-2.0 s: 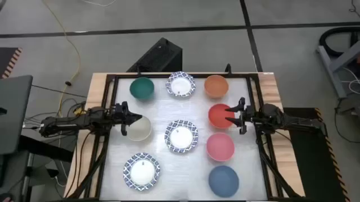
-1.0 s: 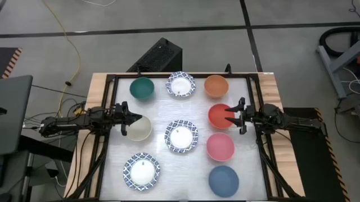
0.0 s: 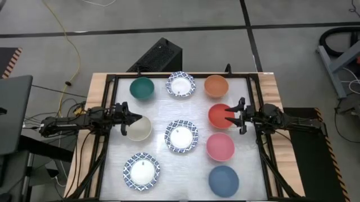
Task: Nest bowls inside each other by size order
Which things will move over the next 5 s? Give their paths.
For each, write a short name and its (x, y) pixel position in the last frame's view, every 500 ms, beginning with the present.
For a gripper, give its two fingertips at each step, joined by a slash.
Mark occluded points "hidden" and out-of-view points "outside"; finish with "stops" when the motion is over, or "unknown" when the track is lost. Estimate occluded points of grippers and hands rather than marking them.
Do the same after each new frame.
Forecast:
robot's left gripper: (142, 118)/(142, 118) (142, 117)/(142, 117) (141, 112)/(141, 112) (141, 111)/(141, 111) (141, 110)/(141, 110) (140, 107)/(140, 107) (140, 107)/(140, 107) (136, 103)/(135, 103) (119, 86)/(116, 89) (124, 84)/(123, 88) (122, 83)/(123, 86)
robot's right gripper: (224, 118)/(224, 110) (224, 116)/(224, 108) (224, 112)/(225, 104) (225, 110)/(225, 106) (225, 109)/(225, 106) (225, 106)/(226, 104) (225, 106)/(226, 104) (232, 100)/(231, 97) (234, 92)/(236, 87) (206, 104)/(208, 97) (185, 125)/(188, 116)

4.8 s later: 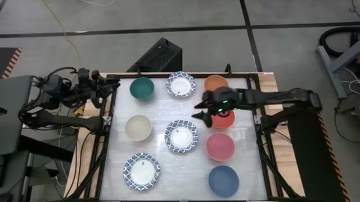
blue patterned paper plate: (181, 136) (181, 136) (181, 136) (181, 136) (183, 135) (181, 128) (175, 100) (175, 83) (181, 80) stops
robot's left gripper: (121, 80)/(121, 84) (123, 84)/(124, 87) (123, 86)/(125, 89) (123, 86)/(125, 90) (123, 87)/(125, 90) (123, 87)/(124, 91) (122, 86)/(124, 89) stops
robot's right gripper: (190, 118)/(193, 110) (182, 127)/(185, 118) (184, 128)/(187, 118) (187, 127)/(189, 120) (189, 126)/(190, 125) (188, 123)/(188, 123) (182, 96)/(183, 96) (186, 82)/(186, 82) (191, 81)/(191, 81) stops

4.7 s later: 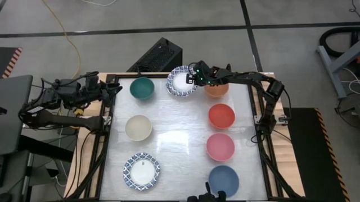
robot's left gripper: (121, 84)/(123, 87) (121, 84)/(123, 87) (121, 85)/(123, 87) (121, 85)/(123, 88) (121, 85)/(123, 88) (121, 85)/(123, 88) (122, 85)/(125, 88) (132, 118)/(132, 121) (128, 148)/(127, 153) (122, 157)/(124, 165) (127, 155)/(133, 162)
robot's right gripper: (193, 81)/(193, 81) (191, 80)/(192, 80) (191, 83)/(191, 83) (190, 83)/(191, 83) (189, 83)/(193, 83) (191, 82)/(195, 82) (185, 86)/(189, 85) (183, 98)/(185, 95) (187, 107)/(189, 103) (188, 113)/(189, 109) (188, 113)/(189, 109)

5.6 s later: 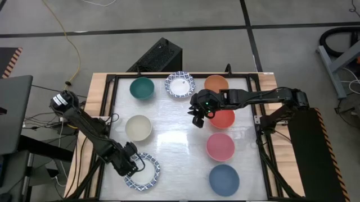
blue patterned paper plate: (142, 172) (144, 174) (151, 169) (161, 134) (161, 103) (162, 89) (165, 85) (170, 85) (174, 85) (175, 85) (178, 81)
robot's left gripper: (129, 161)/(134, 169) (132, 167)/(133, 168) (140, 166)/(140, 166) (150, 134)/(150, 134) (149, 105)/(149, 105) (151, 91)/(151, 91) (154, 87)/(154, 87) (161, 86)/(161, 86) (162, 85)/(162, 85) (163, 87)/(164, 88) (156, 82)/(164, 87)
robot's right gripper: (188, 114)/(189, 109) (188, 114)/(190, 109) (190, 114)/(192, 110) (187, 111)/(189, 107) (181, 95)/(183, 91) (178, 86)/(185, 78) (179, 79)/(187, 72) (180, 81)/(188, 73) (183, 79)/(189, 74) (187, 77)/(187, 77) (191, 75)/(191, 75)

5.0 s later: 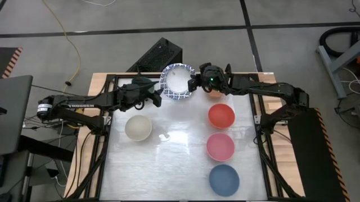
robot's left gripper: (156, 82)/(164, 87) (149, 79)/(158, 84) (150, 83)/(158, 87) (151, 84)/(159, 88) (151, 84)/(159, 89) (150, 85)/(158, 89) (150, 85)/(158, 89) (150, 85)/(158, 90) (150, 85)/(158, 90) (155, 92)/(161, 97) (156, 95)/(162, 100)
robot's right gripper: (191, 75)/(191, 75) (192, 70)/(192, 70) (186, 84)/(187, 84) (191, 84)/(191, 84) (189, 87)/(189, 87) (190, 86)/(190, 86) (189, 85)/(191, 86) (184, 84)/(191, 87) (187, 85)/(194, 87) (195, 81)/(203, 80) (229, 81)/(238, 80)

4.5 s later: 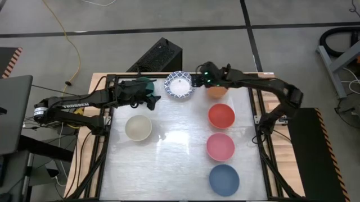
orange bowl: (216, 86) (216, 86) (216, 86) (216, 86) (216, 86) (212, 82) (208, 77) (204, 72) (184, 70) (179, 81) (180, 82)
robot's left gripper: (155, 92)/(161, 97) (156, 95)/(162, 100) (156, 96)/(162, 100) (156, 96)/(162, 100) (156, 96)/(162, 100) (156, 96)/(162, 100) (157, 96)/(162, 101) (155, 96)/(161, 100) (143, 89)/(149, 92) (139, 92)/(145, 95) (139, 91)/(145, 94)
robot's right gripper: (195, 81)/(203, 80) (229, 81)/(238, 80) (228, 85)/(236, 85) (224, 87)/(232, 88) (223, 89)/(230, 89) (223, 93)/(224, 93) (224, 89)/(224, 89) (211, 73)/(211, 73) (192, 70)/(192, 70) (188, 81)/(188, 81) (189, 81)/(189, 81)

